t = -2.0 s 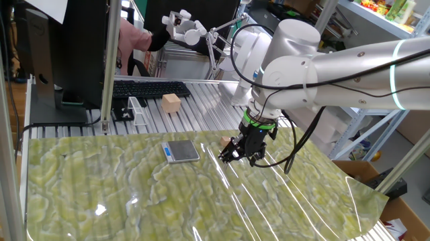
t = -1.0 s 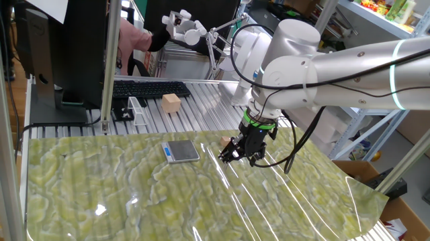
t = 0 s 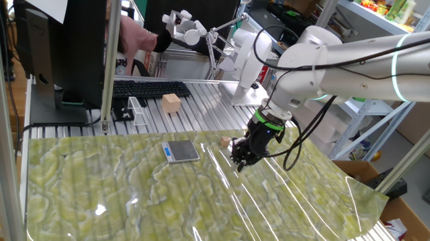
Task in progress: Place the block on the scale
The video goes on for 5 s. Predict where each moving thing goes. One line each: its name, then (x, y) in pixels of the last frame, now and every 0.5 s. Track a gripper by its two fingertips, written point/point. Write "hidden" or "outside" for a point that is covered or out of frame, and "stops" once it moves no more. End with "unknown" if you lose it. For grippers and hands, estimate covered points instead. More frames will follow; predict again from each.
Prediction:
gripper: (231, 170)/(239, 172) (235, 171)/(235, 171) (235, 172)/(235, 172) (236, 171)/(236, 171) (237, 168)/(237, 168) (238, 156)/(238, 156) (238, 153)/(238, 153) (235, 148)/(235, 148) (235, 143)/(235, 143) (232, 138)/(232, 138) (230, 137)/(230, 137)

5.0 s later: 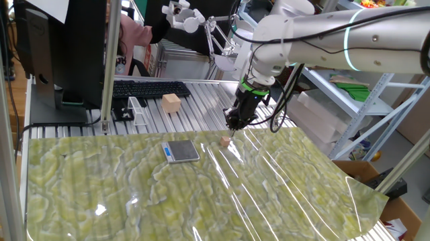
gripper: (230, 137)/(230, 137) (226, 139)/(226, 139) (225, 140)/(225, 140) (220, 143)/(220, 143) (217, 146)/(217, 146) (215, 150)/(215, 150) (213, 152)/(213, 152) stops

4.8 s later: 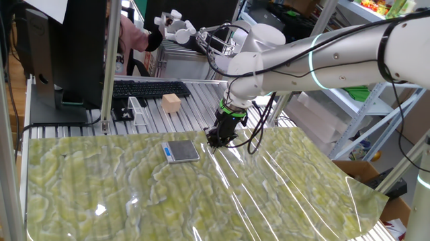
gripper: (212, 154)/(212, 154) (212, 154)/(212, 154) (212, 155)/(212, 155) (212, 154)/(212, 154) (211, 154)/(211, 154) (212, 154)/(212, 154) (212, 154)/(212, 154) (212, 154)/(212, 154) (213, 150)/(213, 150) (217, 144)/(217, 144) (219, 141)/(219, 141)

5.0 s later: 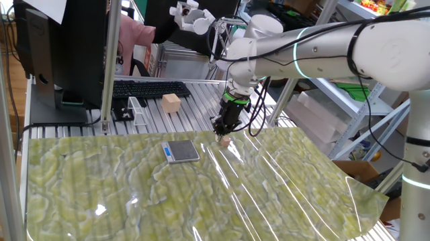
gripper: (218, 141)/(218, 141) (220, 138)/(220, 138) (219, 135)/(219, 135) (224, 136)/(224, 136) (225, 133)/(225, 133) (226, 131)/(226, 131) (229, 132)/(229, 132) (227, 132)/(227, 132) (227, 135)/(227, 135) stops

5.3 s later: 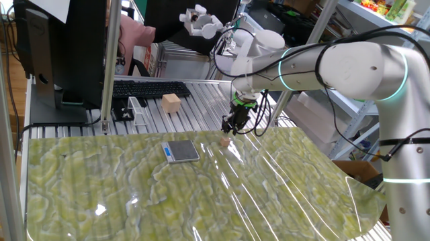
small wooden block: (225, 141) (225, 141) (225, 141) (225, 141) (225, 141) (225, 141) (225, 141) (225, 141) (227, 139) (230, 137) (232, 136)

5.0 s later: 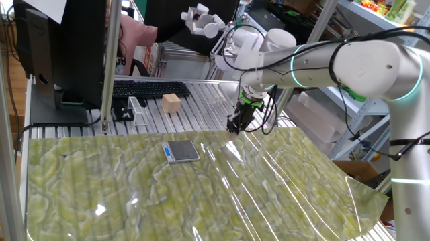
small wooden block: (232, 136) (231, 135) (228, 135) (224, 136) (221, 136) (215, 137) (211, 138) (207, 139) (201, 139) (194, 141) (190, 142)
gripper: (231, 137)/(236, 136) (229, 135)/(234, 134) (225, 137)/(231, 136) (223, 138)/(228, 137) (217, 137)/(222, 136) (211, 139)/(217, 138) (208, 141)/(214, 140) (203, 141)/(209, 141) (196, 142)/(203, 141) (191, 143)/(198, 142) (187, 144)/(194, 144)

